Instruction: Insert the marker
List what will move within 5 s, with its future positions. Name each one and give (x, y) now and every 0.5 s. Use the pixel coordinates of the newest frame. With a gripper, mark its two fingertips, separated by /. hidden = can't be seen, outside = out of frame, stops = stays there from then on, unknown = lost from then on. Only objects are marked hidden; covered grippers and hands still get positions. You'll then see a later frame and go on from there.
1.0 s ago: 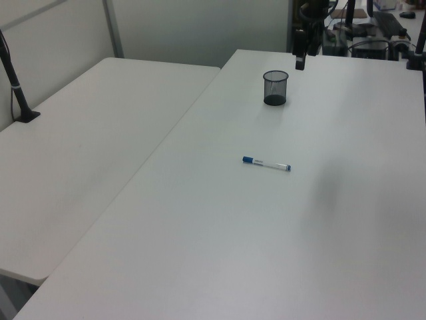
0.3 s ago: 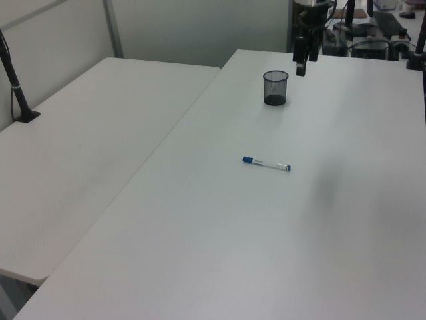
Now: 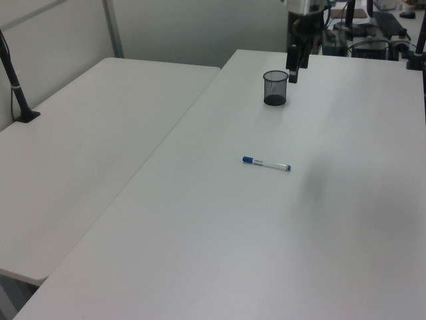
blue and white marker: (266, 164) (266, 164) (266, 164) (266, 164) (266, 164) (267, 163) (261, 137) (264, 89) (267, 60) (268, 58) (270, 68)
gripper: (304, 68)/(294, 81) (283, 102)/(273, 116) (270, 129)/(260, 144) (263, 145)/(255, 157) (260, 154)/(253, 164) (255, 160)/(253, 163) (249, 143)/(247, 146) (258, 80)/(255, 83) (258, 47)/(255, 48) (262, 49)/(259, 50) (267, 61)/(262, 63)

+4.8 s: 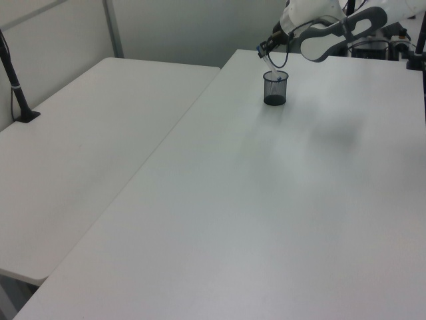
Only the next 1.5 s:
blue and white marker: (269, 63) (272, 74) (274, 83) (274, 83)
gripper: (264, 55)/(261, 57) (272, 59)/(260, 65) (258, 64)/(243, 74) (266, 61)/(251, 74)

